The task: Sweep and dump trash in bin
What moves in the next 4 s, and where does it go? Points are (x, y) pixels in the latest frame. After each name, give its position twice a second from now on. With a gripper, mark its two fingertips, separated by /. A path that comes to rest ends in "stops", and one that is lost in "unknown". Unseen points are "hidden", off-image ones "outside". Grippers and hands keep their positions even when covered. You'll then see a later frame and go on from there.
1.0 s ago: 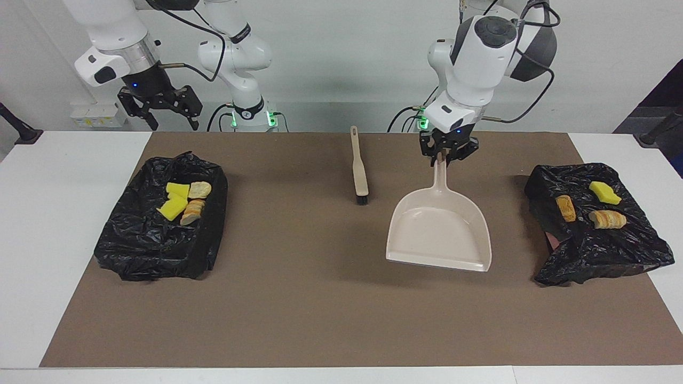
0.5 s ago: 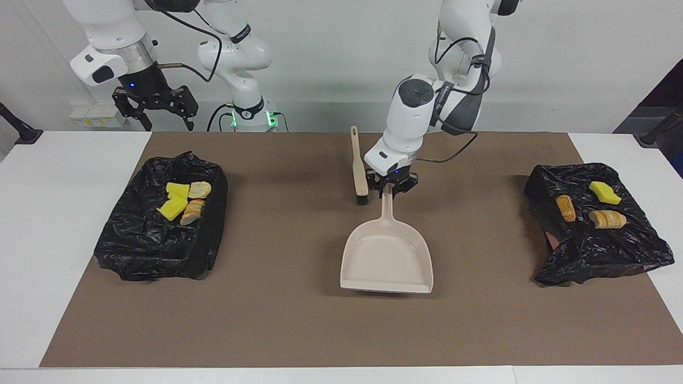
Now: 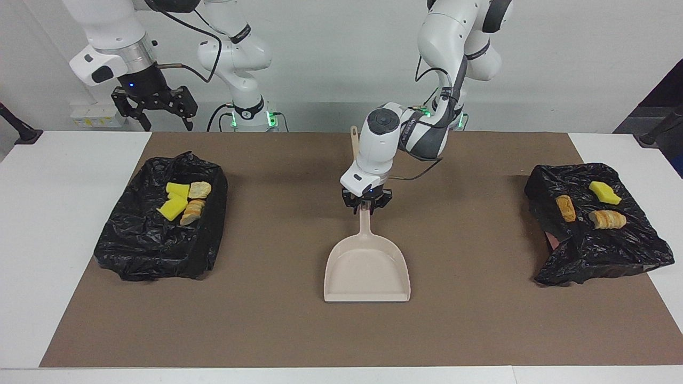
robot's left gripper: (356, 213)/(369, 213) (379, 217)/(409, 214) (445, 219)/(478, 217) (505, 208)/(538, 210) (525, 181)/(561, 182) (529, 140)/(566, 141) (523, 134)/(559, 135) stops

